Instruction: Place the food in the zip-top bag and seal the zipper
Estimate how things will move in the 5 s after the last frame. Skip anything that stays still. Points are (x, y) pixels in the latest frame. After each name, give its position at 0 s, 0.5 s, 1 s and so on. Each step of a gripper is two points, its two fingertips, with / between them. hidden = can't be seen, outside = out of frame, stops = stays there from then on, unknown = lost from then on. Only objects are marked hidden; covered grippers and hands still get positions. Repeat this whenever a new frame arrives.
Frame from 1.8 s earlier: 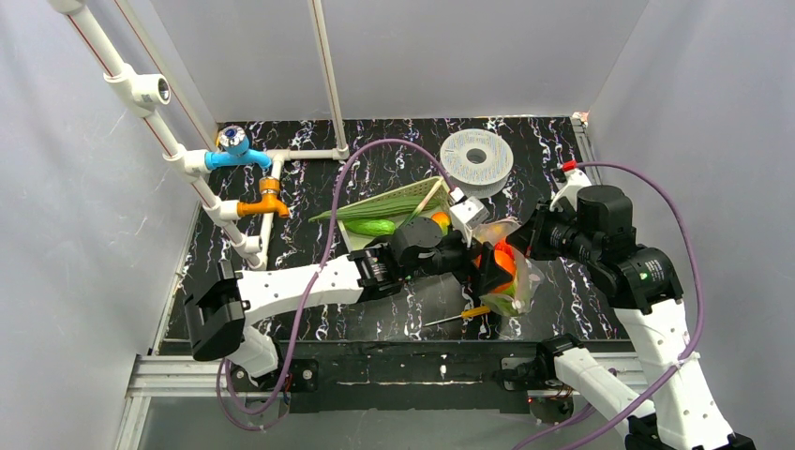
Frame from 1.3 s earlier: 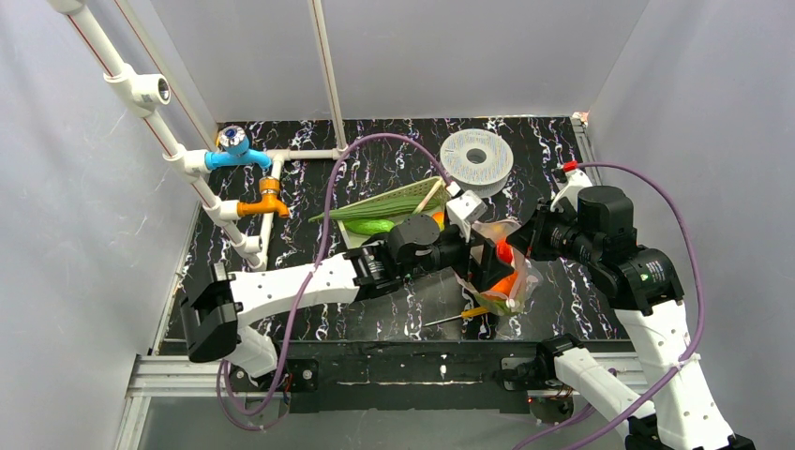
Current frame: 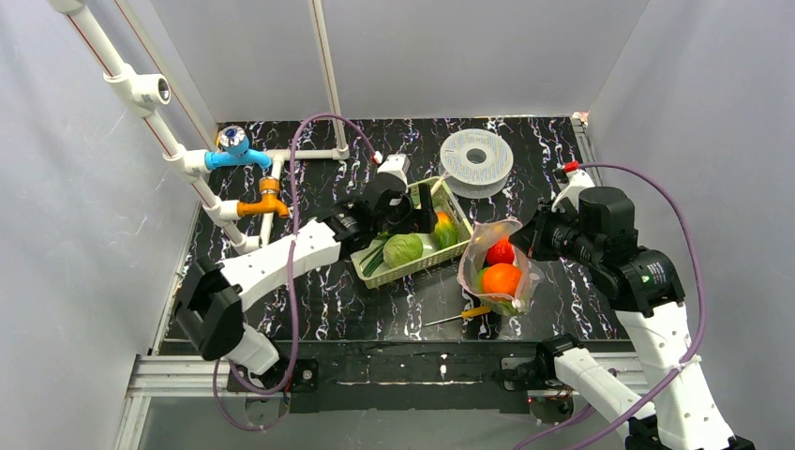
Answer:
round orange fruit: (501, 281) (503, 282) (504, 283) (504, 285) (504, 285) (503, 282) (501, 278) hidden (525, 276) hidden (518, 275)
green and orange mango: (442, 230) (442, 231) (443, 231) (445, 230) (445, 206) (426, 186) (472, 222) (511, 268) (506, 259) stops
robot's left gripper: (405, 214)/(437, 218) (418, 211)/(443, 209) (432, 225)/(453, 221) (439, 226)/(455, 223) (436, 196)/(452, 195) (415, 173)/(432, 174) (477, 217)/(488, 233) (502, 248)/(515, 268) (491, 234)/(507, 251) (495, 244)/(512, 258) (499, 249)/(516, 257)

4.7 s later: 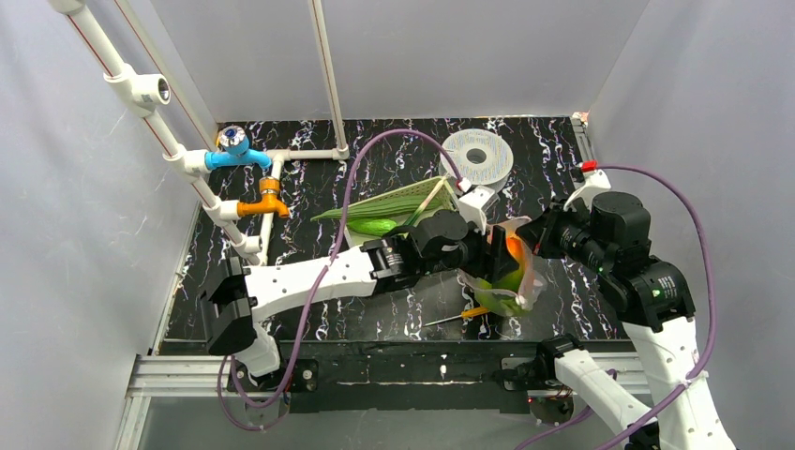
clear zip-top bag: (504, 267) (499, 268) (497, 278) (515, 278) (510, 276) (504, 273) (473, 265) (413, 263) (368, 271) (364, 279) (359, 278)
round orange fruit: hidden (514, 279) (509, 285) (527, 270) (521, 273) (516, 277) (488, 277) (431, 279) (387, 278) (383, 286) (379, 282)
green and orange mango: (507, 265) (499, 257) (491, 268) (509, 278) (504, 272) (499, 266) (472, 257) (418, 251) (369, 255) (363, 266) (358, 260)
green apple: (491, 292) (480, 284) (481, 289) (519, 295) (505, 294) (490, 292) (455, 286) (398, 285) (359, 294) (360, 307) (357, 303)
red fruit: hidden hidden (503, 261) hidden hidden (504, 246) (502, 241) hidden hidden hidden hidden
robot's left gripper: (501, 252)/(517, 263) (489, 246)/(511, 254) (461, 233)/(484, 251) (468, 242)/(488, 260) (466, 270)/(476, 277) (483, 267)/(483, 267) (472, 251)/(472, 251) (405, 237)/(405, 237) (365, 253)/(365, 253) (356, 264)/(356, 264) (352, 259)/(352, 259)
robot's right gripper: (518, 230)/(518, 230) (523, 231)/(523, 231) (524, 237)/(524, 237) (521, 239)/(521, 239) (520, 239)/(520, 239) (529, 237)/(529, 237) (501, 237)/(501, 237) (429, 240)/(429, 240) (371, 236)/(372, 235) (368, 246)/(394, 232) (404, 289)/(422, 260)

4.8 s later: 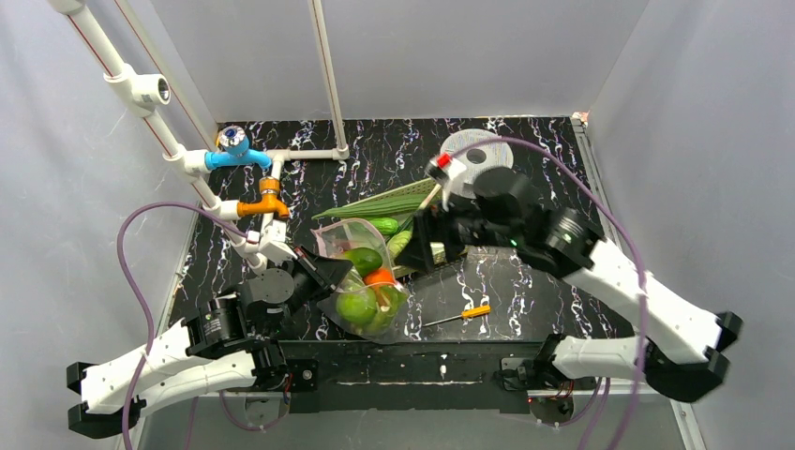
clear zip-top bag: (360, 278) (358, 277) (355, 276) (354, 275) (364, 275) (376, 276) (376, 284) (375, 293) (374, 300) stops
round orange fruit: (379, 283) (378, 280) (375, 277) (373, 276) (383, 280) (394, 284) stops
green and orange mango: (359, 261) (356, 259) (354, 257) (352, 258) (353, 261) (355, 263) (354, 270) (352, 276) stops
green apple: (356, 305) (357, 301) (356, 298) (356, 301) (367, 304) (379, 307) (381, 312) (382, 317) stops
red fruit: hidden hidden hidden hidden hidden (373, 272) (372, 278) (371, 285) stops
yellow-orange fruit: hidden hidden hidden hidden hidden (353, 291) (352, 298) (352, 305) stops
robot's left gripper: (354, 262)/(354, 262) (352, 258)/(352, 258) (349, 259)/(349, 259) (345, 259)/(347, 259) (375, 248)/(389, 284) (346, 253)/(366, 280) (301, 254)/(322, 264) (411, 241)/(421, 287) (426, 254)/(427, 280) (428, 263)/(429, 271) (424, 266)/(424, 267)
robot's right gripper: (395, 260)/(420, 240) (393, 306)/(406, 279) (388, 281)/(396, 267) (391, 274)/(391, 274) (393, 271)/(393, 271) (412, 261)/(412, 261) (411, 258)/(411, 258) (409, 271)/(409, 271) (413, 279)/(413, 279) (415, 280)/(415, 280) (420, 273)/(420, 273)

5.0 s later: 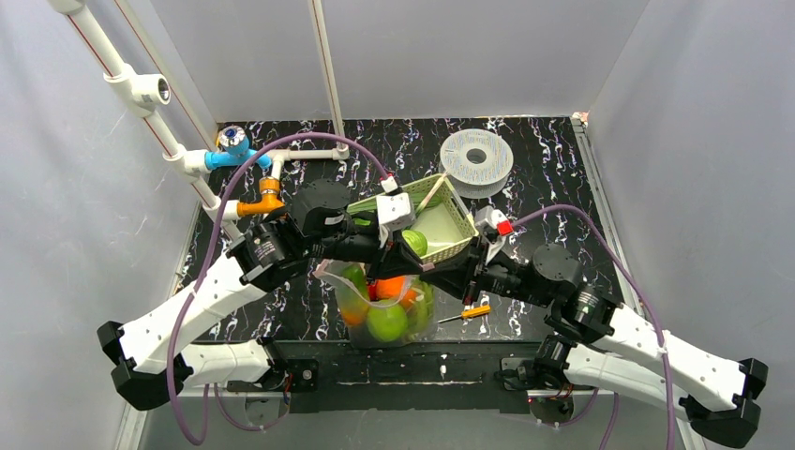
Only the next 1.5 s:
clear zip-top bag: (378, 300) (400, 295) (409, 292) (415, 291)
round orange fruit: (394, 288) (413, 286) (420, 284) (424, 282)
green and orange mango: (353, 281) (371, 281) (379, 291) (384, 297)
green apple: (386, 321) (402, 310) (416, 310) (424, 311)
red fruit: (374, 290) hidden hidden (402, 286)
yellow-orange fruit: (355, 311) (373, 301) (384, 307) (390, 311)
robot's left gripper: (423, 266)/(423, 267) (389, 271)/(390, 272) (349, 290)/(349, 291) (344, 270)/(358, 304)
robot's right gripper: (422, 272)/(422, 272) (446, 256)/(446, 256) (461, 252)/(461, 252) (462, 241)/(462, 241)

